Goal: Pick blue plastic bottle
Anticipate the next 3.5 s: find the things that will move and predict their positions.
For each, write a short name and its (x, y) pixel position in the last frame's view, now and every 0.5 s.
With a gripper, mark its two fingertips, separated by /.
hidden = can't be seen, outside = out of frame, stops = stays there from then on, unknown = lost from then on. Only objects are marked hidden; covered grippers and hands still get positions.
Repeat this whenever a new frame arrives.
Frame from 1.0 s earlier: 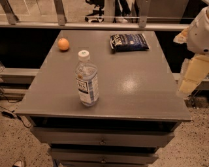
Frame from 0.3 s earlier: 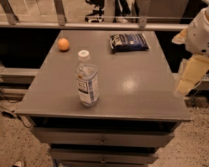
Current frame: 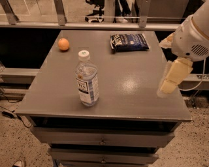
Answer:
clear plastic bottle with white cap: (87, 80) (87, 80) (87, 80) (87, 80) (87, 80) (86, 82) (82, 85) (95, 66)
robot gripper: (161, 95)/(160, 45) (135, 93)/(137, 48) (112, 93)/(118, 51) (93, 100)/(102, 55) (80, 102)/(92, 60) (73, 100)/(84, 68) (72, 91)/(76, 76) (86, 71)/(91, 58)

